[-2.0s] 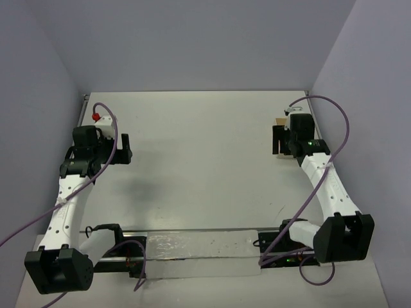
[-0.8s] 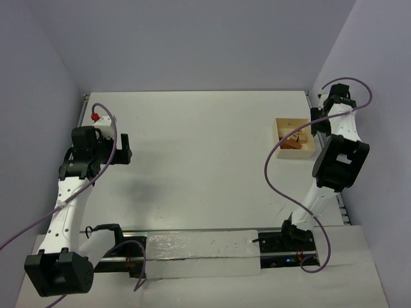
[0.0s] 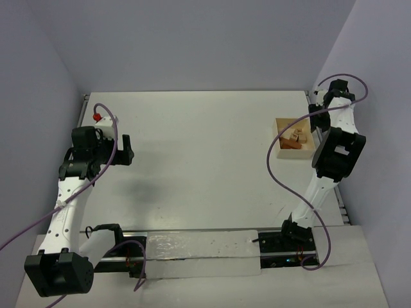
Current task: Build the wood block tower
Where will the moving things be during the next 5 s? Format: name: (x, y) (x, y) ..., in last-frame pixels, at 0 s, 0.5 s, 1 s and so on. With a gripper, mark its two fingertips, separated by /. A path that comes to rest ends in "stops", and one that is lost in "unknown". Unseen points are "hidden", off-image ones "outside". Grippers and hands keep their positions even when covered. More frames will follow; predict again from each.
cream open box: (295, 138) (295, 138) (274, 128) (252, 123) (240, 120) (219, 136) (207, 144) (204, 147) (207, 146) (206, 143) (203, 140)
long reddish-brown block: (291, 144) (291, 144) (274, 134) (256, 128) (244, 133) hidden hidden (211, 165) hidden hidden hidden
reddish triangular block: (284, 146) (284, 146) (267, 142) (253, 141) hidden (228, 155) (222, 158) (218, 161) (220, 160) (219, 162) (217, 167)
tan rectangular block: hidden hidden (279, 122) (255, 118) hidden hidden hidden hidden hidden hidden hidden
tan rectangular block: hidden hidden (276, 138) (262, 136) hidden (222, 151) (216, 154) (215, 154) (215, 156) hidden hidden
small wooden cube: (298, 132) (298, 132) (277, 119) (242, 116) hidden hidden hidden hidden hidden hidden hidden
small wooden cube: (294, 137) (294, 137) (274, 125) (248, 121) hidden hidden hidden hidden hidden hidden hidden
small wooden cube: (302, 138) (302, 138) (262, 128) (242, 124) hidden hidden hidden hidden hidden hidden hidden
small wooden cube: (281, 135) (281, 135) (261, 136) (247, 133) hidden hidden hidden hidden hidden hidden hidden
right gripper: (312, 132)/(326, 132) (308, 139)/(315, 138) (287, 125)/(292, 123) (259, 119)/(263, 118) (242, 115)/(245, 117) (221, 125)/(220, 130) (209, 132)/(207, 137) (205, 134)/(204, 139) (208, 132)/(206, 137) (206, 130)/(205, 135) (202, 127)/(202, 132)

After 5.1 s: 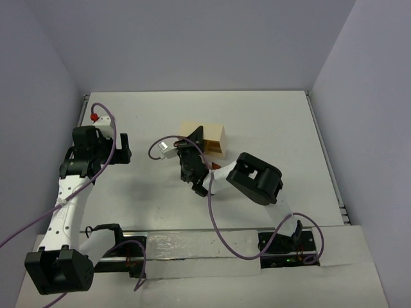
cream open box: (202, 140) (204, 132) (205, 131) (206, 130) (210, 131) (214, 119) (233, 113) (276, 126) (294, 126) stops
right gripper: (202, 126)/(201, 132) (205, 121)/(203, 126) (206, 119)/(204, 124) (207, 118)/(205, 123) (210, 119)/(209, 124) (220, 108)/(220, 113) (248, 105)/(250, 109) (289, 123)/(293, 122) (307, 121)/(311, 120) (308, 123)/(314, 120) (309, 117)/(322, 112)

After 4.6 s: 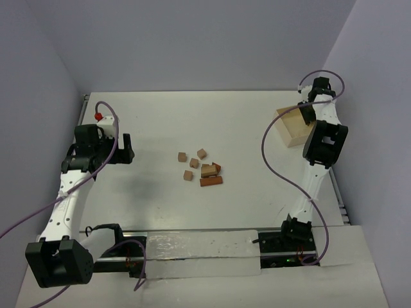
right gripper: (308, 124)/(315, 121) (310, 114)/(325, 109) (305, 116)/(324, 109) (292, 129)/(311, 121) (280, 137)/(299, 128) (271, 127)/(289, 120) (264, 119)/(282, 114) (265, 120)/(283, 115) (256, 118)/(275, 111) (233, 129)/(254, 125) (205, 170)/(227, 178)

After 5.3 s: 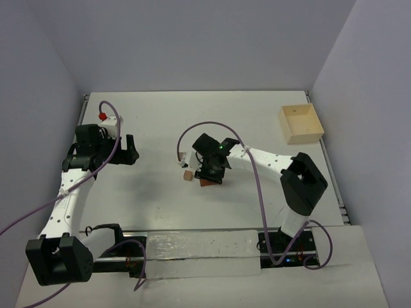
long reddish-brown block: (211, 181) (211, 181) (211, 182) (211, 182) (213, 163) (216, 140) (208, 153) (195, 170) (199, 166) (206, 143) (205, 149)
tan rectangular block: hidden hidden hidden hidden hidden (205, 167) (205, 172) (203, 182) (200, 195) (199, 199) (199, 199)
tan rectangular block: hidden hidden hidden hidden hidden (205, 171) (203, 174) (199, 181) (200, 187) stops
small wooden cube: (188, 175) (188, 175) (188, 175) (188, 175) (188, 175) (188, 175) (188, 178) (188, 184) stops
small wooden cube: hidden hidden hidden hidden hidden (194, 164) (191, 168) (184, 178) stops
small wooden cube: hidden hidden hidden hidden hidden (202, 154) (195, 159) (181, 171) stops
left gripper: (130, 135)/(107, 135) (130, 135)/(107, 135) (130, 135)/(107, 135) (130, 135)/(107, 135) (130, 135)/(107, 135) (130, 135)/(107, 135) (130, 135)/(107, 135) (130, 135)/(107, 135) (130, 135)/(107, 135) (119, 128)/(97, 132) (119, 128)/(97, 131)
right gripper: (197, 178)/(220, 183) (193, 181)/(216, 184) (191, 184)/(214, 187) (191, 182)/(215, 187) (199, 164)/(215, 164) (209, 141)/(215, 136) (202, 154)/(207, 148) (191, 173)/(195, 166) (193, 165)/(199, 160) (202, 142)/(210, 141) (201, 148)/(209, 148)

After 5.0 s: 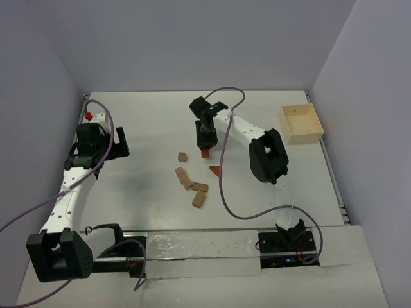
left gripper: (119, 128)/(97, 131) (120, 128)/(98, 131) (120, 129)/(99, 131) (121, 129)/(99, 131) (124, 128)/(101, 130) (159, 138)/(139, 131) (178, 163)/(167, 145) (189, 209)/(199, 171) (191, 207)/(206, 173) (197, 205)/(209, 171) (201, 204)/(211, 173)
right gripper: (201, 148)/(209, 148) (200, 148)/(209, 148) (197, 149)/(212, 149) (194, 150)/(215, 149) (196, 138)/(220, 134) (227, 163)/(248, 156) (237, 168)/(258, 160) (244, 164)/(266, 158) stops

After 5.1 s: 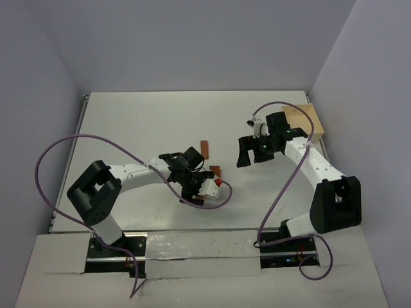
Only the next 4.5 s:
left gripper: (202, 203)/(211, 174) (200, 205)/(204, 192) (198, 191)/(202, 178) (194, 156)/(196, 142) (197, 152)/(198, 139) (199, 153)/(200, 139) (202, 153)/(202, 140) (203, 153)/(204, 140) stops

